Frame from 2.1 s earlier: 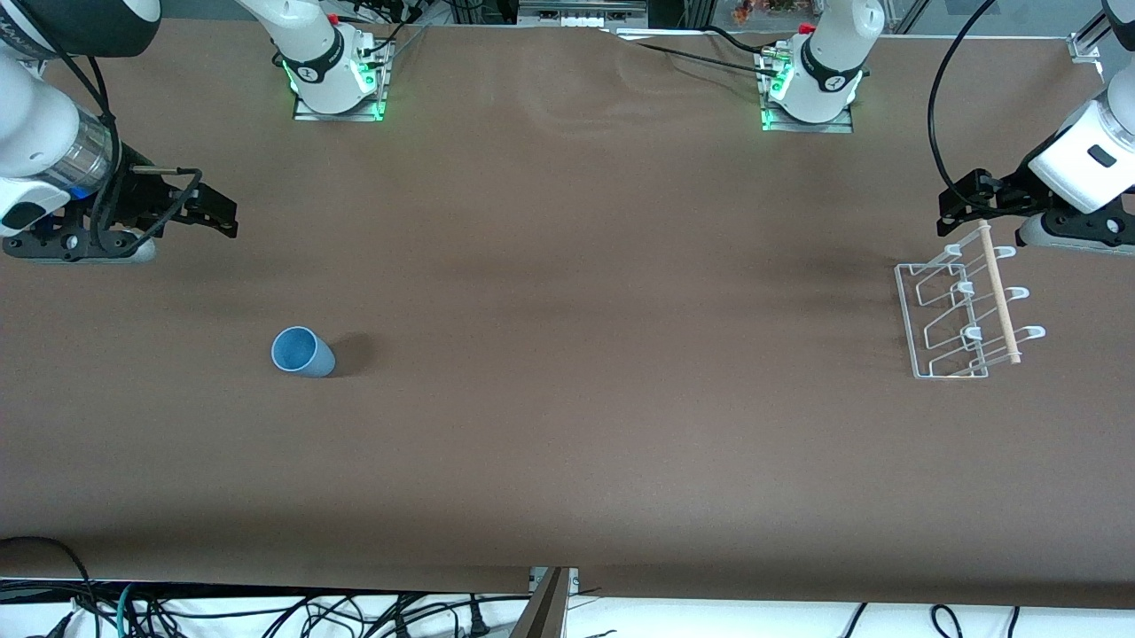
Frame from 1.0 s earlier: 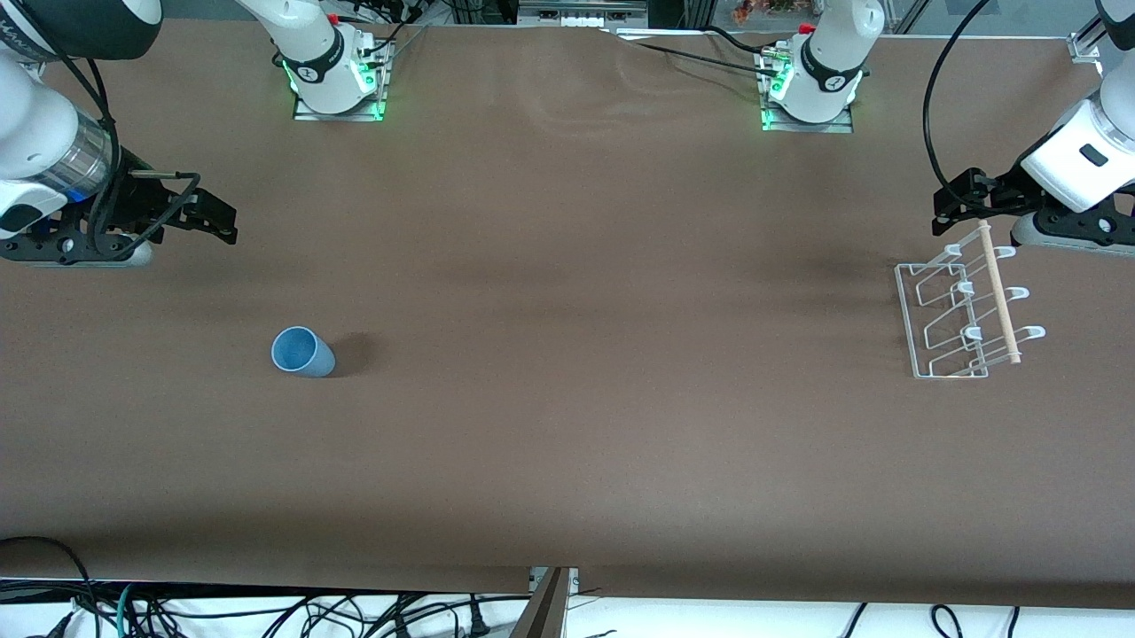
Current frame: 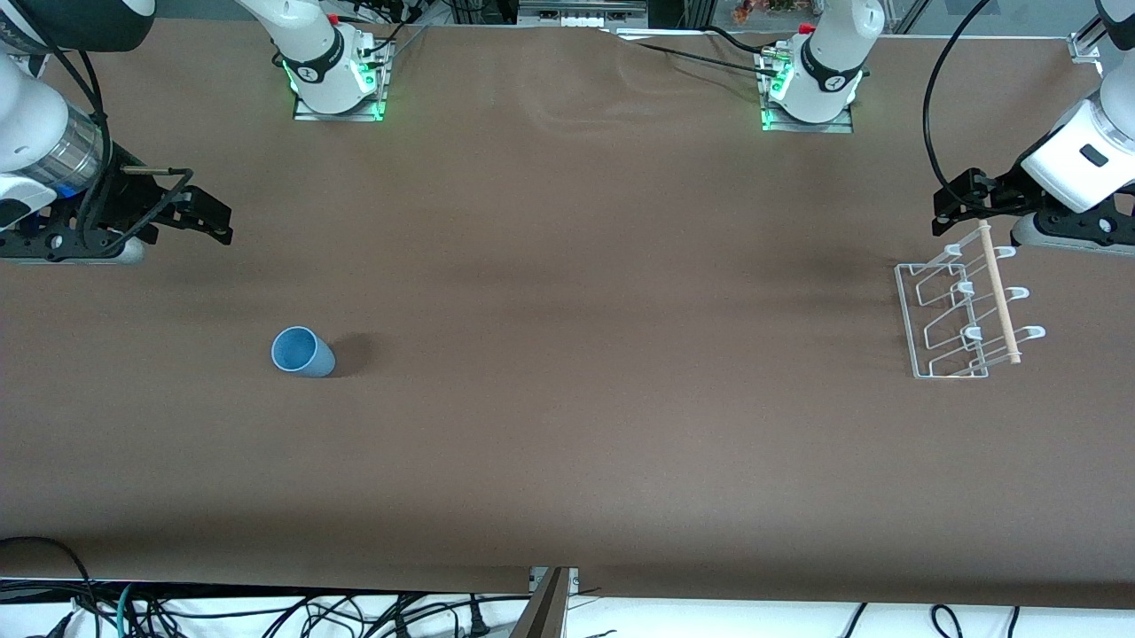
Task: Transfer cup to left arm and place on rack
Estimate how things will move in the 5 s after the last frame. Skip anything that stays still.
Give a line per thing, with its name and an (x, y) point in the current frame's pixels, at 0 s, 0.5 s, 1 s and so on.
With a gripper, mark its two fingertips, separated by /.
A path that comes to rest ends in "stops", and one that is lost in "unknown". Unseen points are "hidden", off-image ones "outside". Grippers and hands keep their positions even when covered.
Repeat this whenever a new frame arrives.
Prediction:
blue cup: (303, 351) (303, 351) (303, 351) (303, 351) (303, 351) (303, 351) (303, 351) (305, 351) (317, 353) (375, 363) (462, 345)
robot's left gripper: (936, 230)/(1007, 239) (936, 230)/(1007, 239) (936, 230)/(1007, 239) (936, 230)/(1007, 239) (936, 230)/(1007, 239) (936, 230)/(1007, 239) (936, 230)/(1007, 239) (936, 230)/(1007, 239) (932, 231)/(1003, 240) (926, 231)/(996, 241) (873, 223)/(929, 248)
robot's right gripper: (157, 238)/(226, 239) (159, 239)/(227, 239) (163, 240)/(231, 239) (163, 251)/(228, 245) (183, 305)/(239, 294) (221, 348)/(270, 337) (241, 352)/(288, 341) (271, 356)/(301, 350) (288, 356)/(291, 356) (348, 364)/(351, 364) (469, 350)/(471, 351)

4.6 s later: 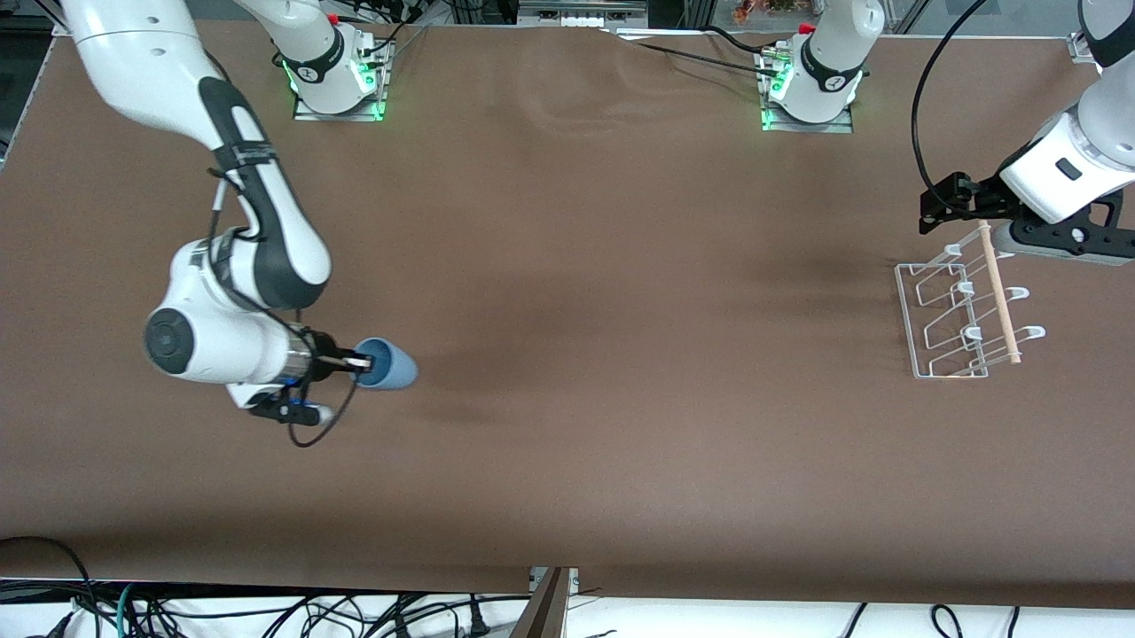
blue cup: (385, 365) (477, 342) (569, 318) (646, 298) (656, 289) (658, 289) (658, 290) (675, 293) (752, 297) (796, 299) hidden
robot's left gripper: (923, 228)/(992, 238) (861, 224)/(913, 253) (782, 244)/(809, 293) (710, 259)/(720, 317) (688, 268)/(694, 328) (661, 275)/(665, 324) (660, 280)/(663, 321) (669, 282)/(672, 322) (747, 286)/(748, 324) (885, 273)/(888, 311) (1012, 221)/(1033, 258)
robot's right gripper: (369, 361)/(371, 362) (486, 347)/(488, 348) (589, 303)/(591, 305) (635, 285)/(637, 286) (641, 279)/(643, 281) (643, 280)/(646, 281) (644, 280)/(647, 282) (581, 292)/(610, 317) (439, 325)/(470, 361) (286, 338)/(318, 380) (243, 325)/(284, 361)

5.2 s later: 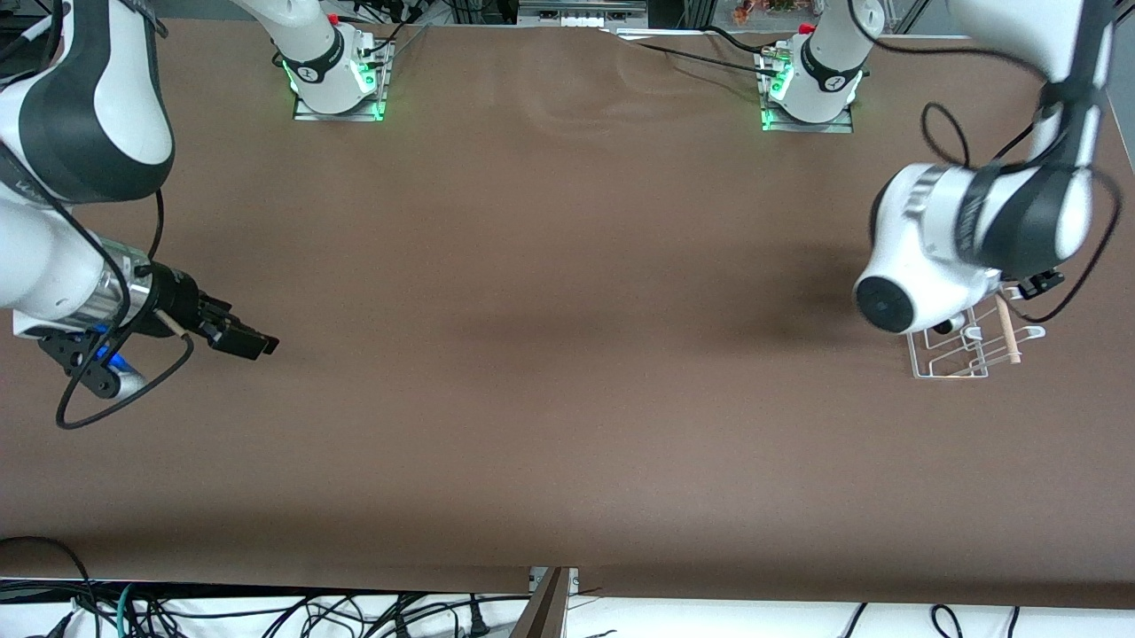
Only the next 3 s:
blue cup: hidden (979, 273) (967, 284) (954, 296) hidden hidden (942, 296)
robot's left gripper: (1019, 220)/(1048, 253) (990, 243)/(1017, 272) (997, 241)/(1024, 270) (998, 241)/(1030, 275) (987, 235)/(1038, 270) (945, 247)/(1015, 267) (935, 247)/(1006, 263)
robot's right gripper: (227, 311)/(271, 343) (187, 258)/(246, 270) (154, 238)/(217, 238) stops

